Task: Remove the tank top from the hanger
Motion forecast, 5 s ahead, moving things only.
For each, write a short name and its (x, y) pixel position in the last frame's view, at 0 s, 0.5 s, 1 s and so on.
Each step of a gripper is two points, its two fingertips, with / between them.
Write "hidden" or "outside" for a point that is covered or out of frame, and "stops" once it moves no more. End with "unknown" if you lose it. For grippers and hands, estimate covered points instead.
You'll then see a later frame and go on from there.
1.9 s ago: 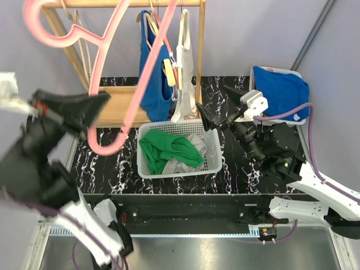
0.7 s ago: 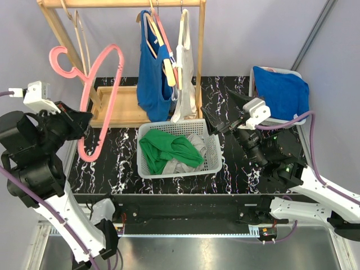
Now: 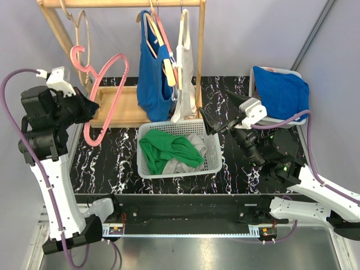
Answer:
pink plastic hanger: (101, 93) (105, 73) (108, 54) (110, 43) (111, 33) (116, 34) (116, 35) (112, 35) (109, 36) (110, 37) (126, 40)
wooden clothes rack: (132, 70) (132, 70) (132, 70) (132, 68) (131, 66) (131, 66) (131, 66) (131, 66) (131, 66) (133, 66) (145, 67)
blue tank top: (155, 73) (155, 73) (155, 73) (153, 73) (152, 72) (152, 72) (152, 72) (152, 72) (152, 72) (153, 72) (163, 72)
cream plastic hanger: (157, 43) (157, 43) (157, 43) (155, 42) (154, 41) (154, 41) (154, 41) (154, 41) (154, 41) (155, 42) (168, 43)
robot's left gripper: (97, 104)/(97, 104) (108, 90)/(109, 90) (105, 67)/(106, 67) (102, 54)/(103, 54) (105, 43)/(105, 43) (111, 48)/(112, 48) (103, 61)/(124, 61) (112, 89)/(132, 92) (117, 96)/(135, 99) (117, 96)/(135, 99) (129, 97)/(143, 100)
robot's right gripper: (200, 107)/(225, 91) (197, 106)/(222, 91) (191, 105)/(215, 91) (196, 109)/(220, 95) (195, 111)/(219, 96) (196, 110)/(220, 96) (208, 94)/(234, 87) (203, 80)/(224, 76) (191, 76)/(210, 71) (193, 72)/(204, 70) (210, 79)/(215, 79)

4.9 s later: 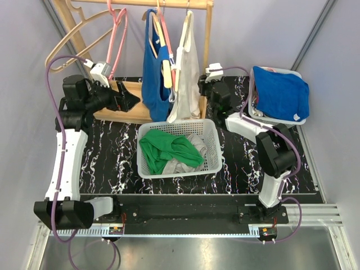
pink plastic hanger: (115, 39) (164, 42) (162, 42) (160, 42) (158, 42) (152, 43) (152, 42) (151, 42) (151, 42) (152, 42) (156, 42)
wooden clothes rack: (138, 66) (169, 70) stops
blue tank top: (156, 72) (190, 73) (189, 73) (188, 72) stops
cream plastic hanger: (159, 43) (201, 44) (199, 44) (197, 45) (195, 45) stops
robot's left gripper: (124, 96)/(140, 99) (145, 95)/(158, 100) (146, 86)/(159, 95) (143, 83)/(153, 87) (179, 114)/(182, 116) (165, 103)/(174, 110) (152, 103)/(167, 113) (151, 106)/(166, 116) stops
robot's right gripper: (203, 79)/(208, 78) (228, 77)/(241, 78) (245, 68)/(266, 71) (213, 40)/(241, 32) (187, 47)/(213, 37) (175, 36)/(200, 26) (173, 47)/(196, 38) (179, 43)/(202, 37) (176, 52)/(196, 47) (177, 54)/(197, 48) (187, 43)/(208, 38)

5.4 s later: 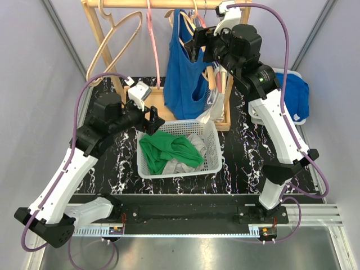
blue tank top: (186, 71) (185, 72) (184, 72) (184, 72) (186, 73) (199, 79) (207, 93) (190, 131) (188, 140) (186, 144) (184, 146)
cream plastic hanger: (193, 44) (193, 44) (192, 44) (192, 44) (190, 46) (204, 59) (214, 62) (193, 106) (183, 121) (180, 128) (182, 132)
robot's left gripper: (150, 111)/(165, 121) (151, 111)/(165, 121) (151, 111)/(165, 122) (151, 111)/(165, 121) (148, 102)/(165, 114) (150, 91)/(165, 108) (145, 86)/(160, 103) (148, 115)/(165, 127) (146, 118)/(157, 140) (151, 121)/(157, 145) (145, 111)/(153, 135)
robot's right gripper: (185, 45)/(206, 40) (185, 49)/(207, 45) (189, 63)/(202, 59) (193, 60)/(197, 59) (192, 52)/(196, 50) (220, 84)/(224, 82) (235, 90)/(239, 86) (206, 117)/(208, 114) (203, 136)/(205, 132) (202, 140)/(203, 137) (204, 146)/(205, 142)

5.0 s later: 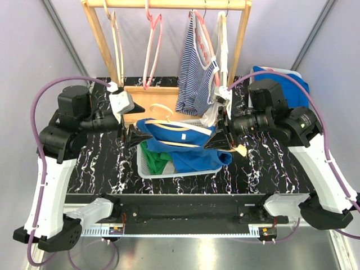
blue tank top: (184, 146) (183, 146) (183, 146) (180, 142) (177, 137) (177, 135) (177, 134) (177, 135) (177, 136) (177, 137) (183, 131)
cream plastic hanger: (182, 132) (179, 132) (174, 132) (168, 125) (159, 117) (158, 115) (159, 116) (158, 117) (157, 119) stops
robot's left gripper: (145, 111)/(153, 135) (152, 121)/(155, 138) (152, 129)/(152, 132) (149, 122)/(150, 125) (143, 117)/(144, 120) (142, 115)/(144, 118) (143, 116)/(145, 119) (144, 119)/(145, 121) stops
robot's right gripper: (204, 146)/(205, 143) (201, 145)/(201, 141) (199, 132)/(200, 128) (197, 119)/(207, 107) (205, 108)/(223, 98) (194, 117)/(204, 111) (186, 114)/(197, 107) (187, 108)/(200, 101) (187, 106)/(198, 100) (188, 104)/(188, 104) (229, 89)/(229, 89)

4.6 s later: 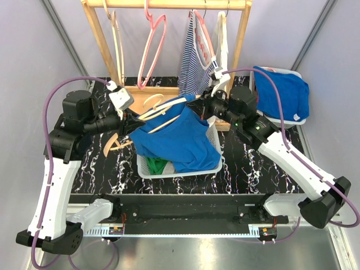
blue tank top: (177, 137) (183, 131) (179, 140) (175, 146) (175, 149) (175, 151) (175, 151) (175, 149) (175, 148) (174, 149) (171, 154)
cream plastic hanger: (157, 120) (159, 121) (163, 119) (166, 117) (168, 124) (172, 131) (173, 130) (177, 128) (184, 128) (187, 128) (198, 123)
robot's left gripper: (144, 119)/(146, 122) (145, 121)/(147, 123) (144, 117)/(146, 120) (148, 114)/(150, 117) (152, 123)/(153, 126) (155, 125)/(155, 129) (155, 125)/(155, 128) (155, 119)/(156, 128) (154, 117)/(155, 120) (150, 112)/(152, 119) (148, 112)/(148, 112)
robot's right gripper: (188, 104)/(188, 104) (228, 90)/(228, 90) (221, 115)/(221, 115) (201, 134)/(215, 122) (206, 118)/(217, 99) (195, 128)/(201, 111) (195, 131)/(200, 115) (199, 127)/(200, 125) (208, 128)/(209, 126) (215, 128)/(216, 126) (227, 129)/(228, 127)

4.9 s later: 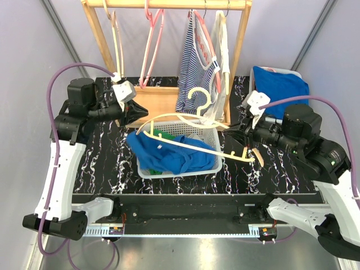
pink plastic hanger: (151, 43) (151, 43) (151, 44) (151, 44) (153, 43) (154, 44) (148, 44) (141, 45) (143, 43) (140, 44) (140, 45)
cream plastic hanger: (197, 129) (207, 91) (197, 65) (183, 50) (179, 44) (176, 43) (173, 41) (170, 39) (172, 40) (171, 41) (167, 44)
robot's left gripper: (148, 112)/(148, 113) (147, 105)/(149, 109) (148, 103)/(150, 107) (146, 109)/(148, 113) (146, 111)/(148, 116) (146, 111)/(148, 116) (146, 112)/(148, 116) (146, 113)/(148, 118) stops
robot's right gripper: (226, 129)/(227, 127) (244, 105)/(246, 103) (201, 69)/(203, 67) (197, 48)/(199, 47) (192, 42)/(194, 41) (191, 41)/(193, 39) (186, 50)/(188, 49) (189, 42)/(190, 42) (193, 40)/(194, 39) (192, 44)/(193, 43) (172, 58)/(186, 46)

